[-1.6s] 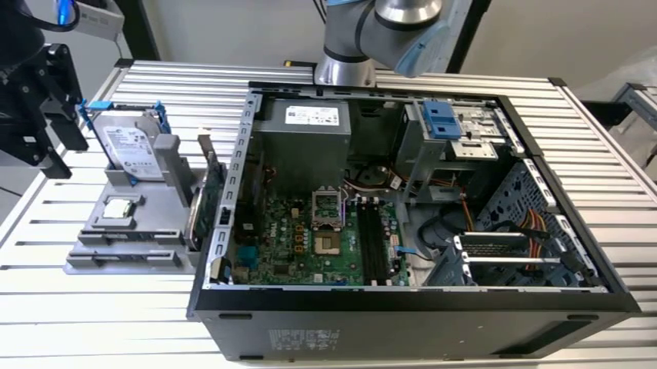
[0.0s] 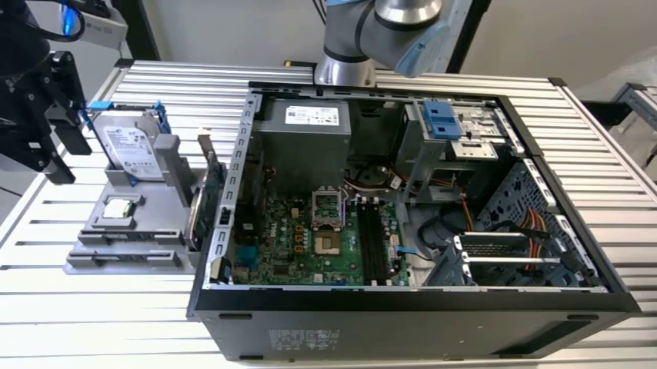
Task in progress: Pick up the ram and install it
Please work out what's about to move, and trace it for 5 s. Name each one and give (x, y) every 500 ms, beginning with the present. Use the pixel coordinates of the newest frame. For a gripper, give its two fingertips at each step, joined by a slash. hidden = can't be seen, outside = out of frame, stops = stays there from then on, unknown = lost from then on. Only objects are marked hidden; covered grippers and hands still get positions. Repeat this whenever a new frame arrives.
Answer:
gripper: (85, 131)/(49, 189) (85, 132)/(50, 190) (86, 133)/(51, 191) (87, 134)/(52, 192) (87, 135)/(53, 194) (88, 137)/(54, 195) (89, 138)/(55, 196) (90, 139)/(56, 197) stops

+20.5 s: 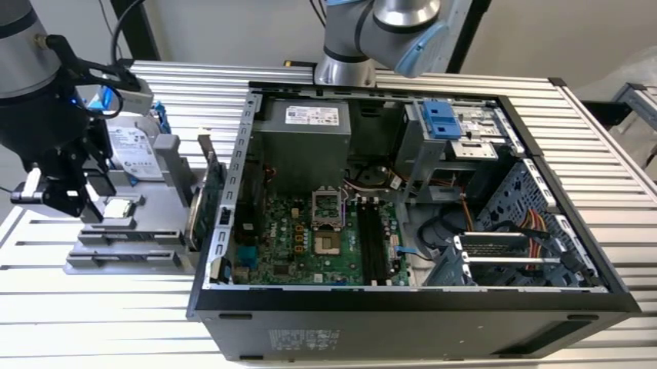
gripper: (109, 175)/(82, 230) (110, 176)/(83, 231) (110, 177)/(83, 232) (111, 178)/(84, 233) (113, 180)/(86, 235) (115, 183)/(89, 238) (116, 185)/(90, 240) (116, 187)/(91, 242) (118, 190)/(92, 244) (119, 192)/(94, 247) (120, 195)/(96, 249)

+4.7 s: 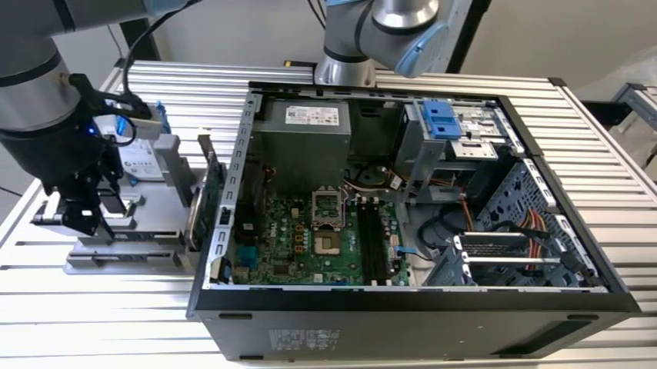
gripper: (120, 194)/(95, 248) (121, 196)/(96, 249) (122, 198)/(98, 252) (123, 201)/(99, 255) (123, 203)/(100, 257) (123, 207)/(100, 262) (124, 211)/(100, 266) (124, 214)/(101, 269) (125, 216)/(102, 271) stops

